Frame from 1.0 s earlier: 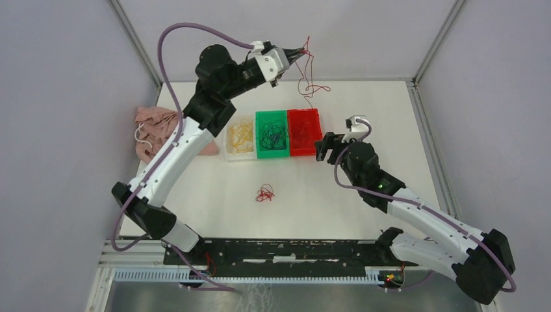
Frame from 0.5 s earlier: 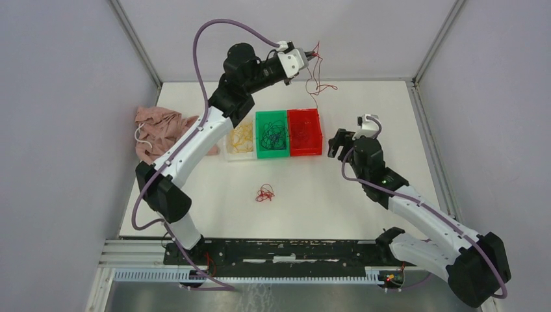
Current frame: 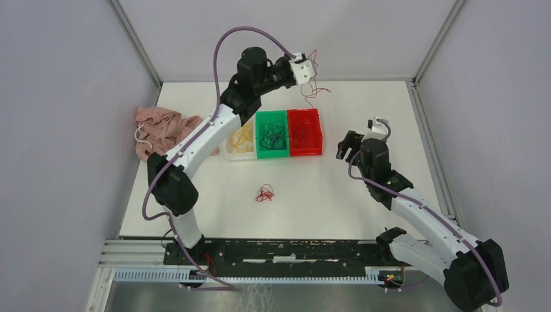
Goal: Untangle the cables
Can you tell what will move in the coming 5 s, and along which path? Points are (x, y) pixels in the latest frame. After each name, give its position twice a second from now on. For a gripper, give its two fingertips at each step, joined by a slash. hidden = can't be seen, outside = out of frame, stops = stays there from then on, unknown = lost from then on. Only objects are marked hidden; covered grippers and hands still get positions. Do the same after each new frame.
long red cable: (314, 87) (307, 130) (307, 130) (307, 130) (305, 131) (303, 132) stops
small red cable bundle: (265, 193) (265, 193) (265, 193) (265, 193) (265, 193) (265, 193) (265, 193) (265, 193) (264, 191) (292, 164) (301, 135)
robot's left gripper: (312, 62)/(312, 62) (309, 102)/(309, 102) (305, 119)/(305, 119) (319, 108)/(319, 108) (305, 118)/(305, 118) (303, 119)/(303, 126) (306, 105)/(307, 128) (237, 68)/(257, 88) (211, 105)/(234, 120) (206, 124)/(227, 140) (207, 134)/(228, 150)
robot's right gripper: (340, 143)/(359, 147) (345, 142)/(364, 147) (352, 142)/(369, 148) (349, 145)/(365, 151) (349, 149)/(364, 154) (349, 149)/(364, 155) (341, 150)/(357, 155) (276, 180)/(293, 172) (271, 194)/(273, 192) (289, 157)/(289, 157) (306, 124)/(306, 124)

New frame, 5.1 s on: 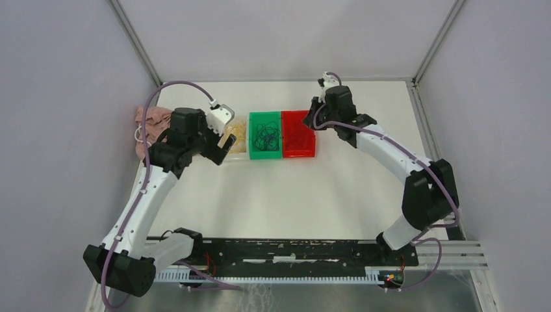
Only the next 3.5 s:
red bin: (298, 134) (298, 134) (304, 133) (308, 132) stops
green bin with dark cables: (265, 135) (265, 135) (272, 135) (276, 134) stops
clear bin with yellow cables: (233, 138) (233, 138) (239, 138) (243, 139) stops
robot's left gripper: (207, 134)/(228, 150) (207, 133)/(228, 150) (205, 133)/(226, 149) (201, 133)/(223, 146) (207, 142)/(228, 150) (206, 158)/(227, 165) (202, 152)/(224, 156) (199, 145)/(221, 147)
robot's right gripper: (304, 121)/(304, 121) (298, 136)/(300, 136) (308, 135)/(314, 134) (301, 130)/(324, 129) (333, 125)/(359, 129) (385, 156)/(409, 168) (396, 156)/(417, 170) (369, 144)/(393, 149)

